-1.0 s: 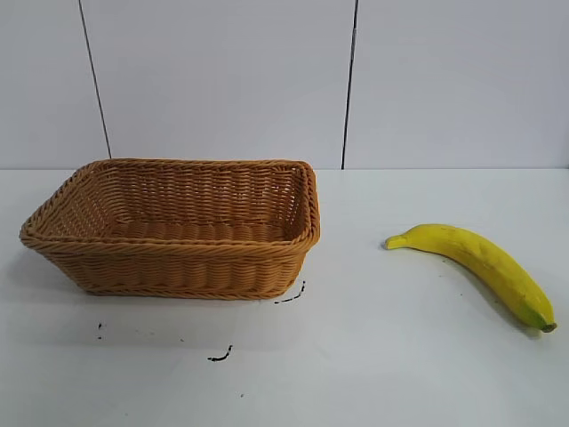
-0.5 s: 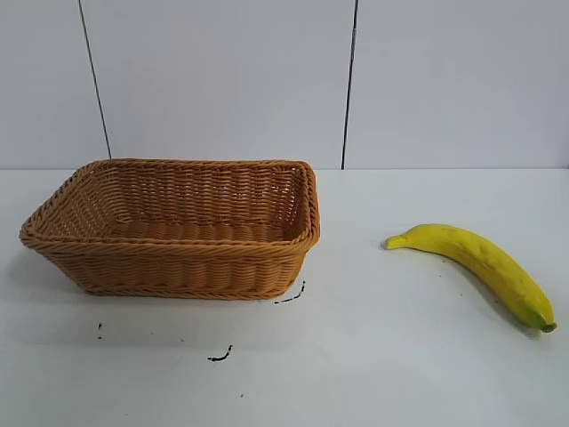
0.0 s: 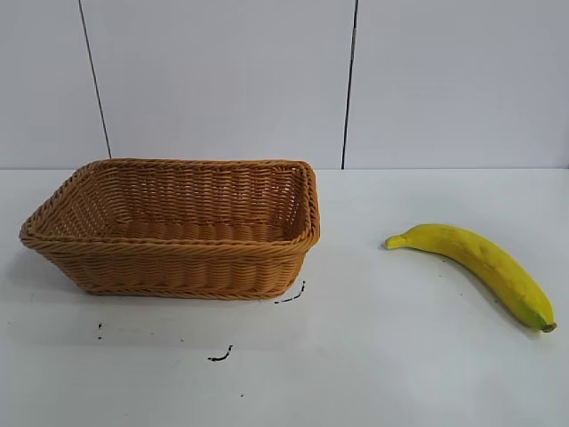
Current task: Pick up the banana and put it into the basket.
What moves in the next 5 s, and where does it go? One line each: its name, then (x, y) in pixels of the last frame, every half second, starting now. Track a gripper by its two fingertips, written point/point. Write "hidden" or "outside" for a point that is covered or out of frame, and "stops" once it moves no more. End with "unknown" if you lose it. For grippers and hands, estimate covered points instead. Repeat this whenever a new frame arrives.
yellow banana: (482, 264) (482, 264) (482, 264) (482, 264) (482, 264) (482, 264) (479, 259) (482, 205) (467, 111) (375, 89) (232, 87)
robot's right gripper: outside outside (487, 163)/(534, 154) (488, 206)/(535, 197) (461, 261)/(506, 253) (454, 263)/(499, 256) (475, 268)/(494, 265) (476, 209)/(496, 206) (468, 119)/(488, 117) (371, 92)/(388, 86) (228, 98)/(243, 87)

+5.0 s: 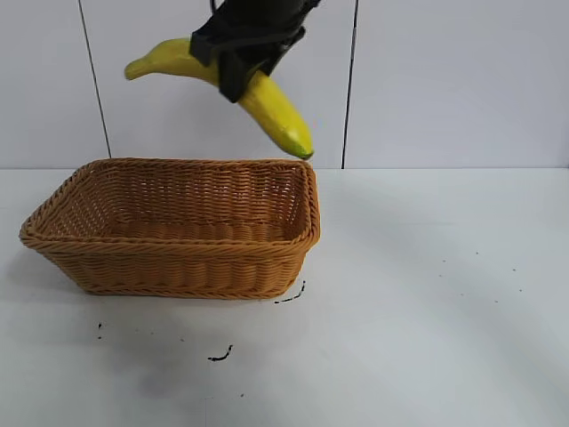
yellow banana: (232, 87) (189, 168) (180, 197) (180, 221) stops
robot's right gripper: (228, 98)/(243, 87) (194, 176)/(207, 163) (179, 196)/(203, 176) (181, 141)/(225, 123) (318, 117)/(361, 112) (440, 118)/(487, 116) (465, 126)/(515, 126) (552, 119)/outside outside outside outside

